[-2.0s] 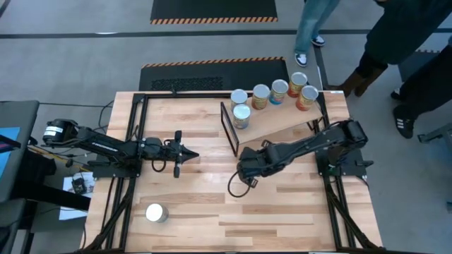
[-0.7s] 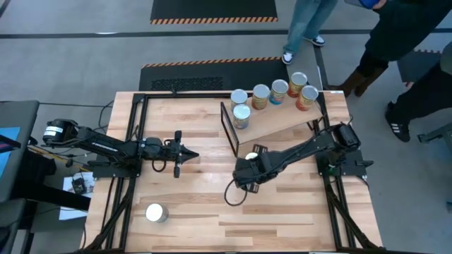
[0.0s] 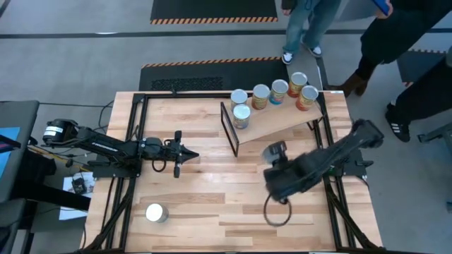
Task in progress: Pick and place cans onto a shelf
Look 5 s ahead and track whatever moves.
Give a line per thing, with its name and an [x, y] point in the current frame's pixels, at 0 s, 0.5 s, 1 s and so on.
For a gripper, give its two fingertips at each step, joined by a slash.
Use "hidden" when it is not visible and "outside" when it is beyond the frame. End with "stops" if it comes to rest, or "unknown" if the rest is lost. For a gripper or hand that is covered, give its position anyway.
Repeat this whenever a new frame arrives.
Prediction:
yellow-labelled can: [270, 155] [262, 123] [263, 116] stops
robot's left gripper: [199, 155]/[199, 155] [199, 154]/[199, 154] [199, 154]/[199, 154] [199, 154]/[199, 154] [199, 154]/[199, 154] [199, 154]/[199, 154] [199, 156]/[199, 156] [199, 157]/[199, 157] [199, 157]/[199, 157] [199, 157]/[199, 157] [198, 174]/[198, 174]
robot's right gripper: [274, 162]/[274, 162] [268, 129]/[268, 129] [265, 122]/[265, 121] [265, 120]/[265, 118] [265, 120]/[264, 115] [264, 118]/[263, 114] [267, 124]/[267, 123] [271, 128]/[271, 127] [267, 121]/[267, 121] [265, 129]/[265, 129] [260, 157]/[260, 156]

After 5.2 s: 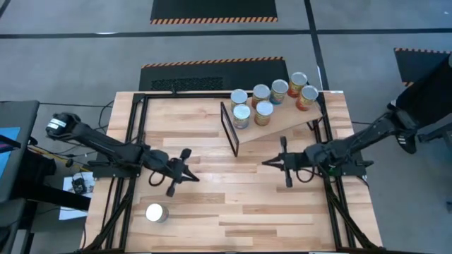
blue-labelled can: [157, 213] [157, 213] [157, 213] [157, 213] [157, 213] [157, 213] [157, 213] [166, 217] [206, 208] [235, 190] [235, 180]
robot's left gripper: [199, 180]/[199, 181] [183, 191]/[182, 192] [168, 200]/[167, 205] [161, 200]/[159, 205] [162, 203]/[161, 206] [164, 203]/[163, 207] [160, 205]/[158, 208] [160, 211]/[160, 211] [200, 198]/[200, 198] [227, 183]/[227, 183] [228, 170]/[228, 170]
robot's right gripper: [262, 163]/[262, 163] [263, 174]/[263, 174] [260, 177]/[260, 176] stops

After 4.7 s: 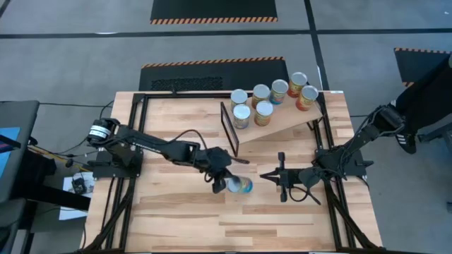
blue-labelled can: [240, 185] [232, 177] [225, 169] stops
robot's left gripper: [232, 176]/[232, 176] [223, 166]/[223, 166] [222, 161]/[222, 163] [219, 164]/[219, 166] [205, 169]/[205, 169] [200, 155]/[200, 155] stops
robot's right gripper: [260, 177]/[260, 177] [260, 177]/[260, 177] [260, 177]/[260, 177] [260, 177]/[260, 177] [255, 175]/[255, 174] [233, 179]/[233, 175] [223, 175]/[223, 167] [225, 171]/[224, 165] [222, 169]/[223, 162] [222, 171]/[222, 164] [220, 174]/[220, 164]

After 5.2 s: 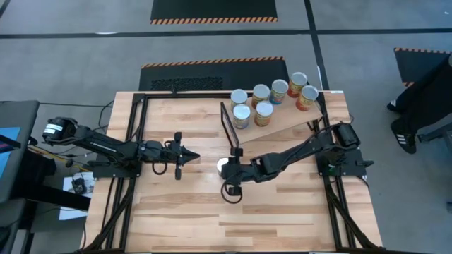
blue-labelled can: [225, 167] [224, 164] [239, 174] [274, 151] [287, 117] [286, 110] stops
robot's left gripper: [200, 156]/[200, 156] [200, 156]/[200, 156] [200, 156]/[200, 156] [200, 156]/[200, 156] [200, 156]/[200, 156] [200, 156]/[200, 156] [200, 156]/[200, 156] [200, 156]/[200, 156] [200, 156]/[200, 156] [198, 150]/[198, 150] [188, 143]/[188, 143]
robot's right gripper: [221, 175]/[222, 165] [222, 171]/[222, 169] [236, 189]/[236, 188] [275, 159]/[275, 159] [286, 119]/[286, 119] [283, 110]/[283, 110] [281, 109]/[282, 107] [281, 105]/[284, 101] [272, 124]/[273, 122] [272, 143]/[272, 142] [279, 145]/[279, 144]

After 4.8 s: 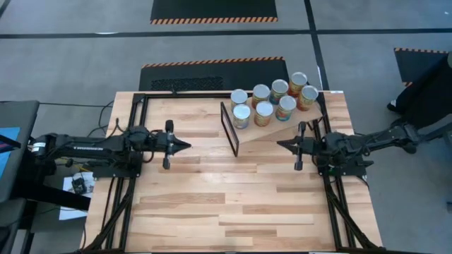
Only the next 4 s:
robot's left gripper: [192, 146]/[192, 146] [183, 143]/[183, 143] [176, 143]/[176, 144] stops

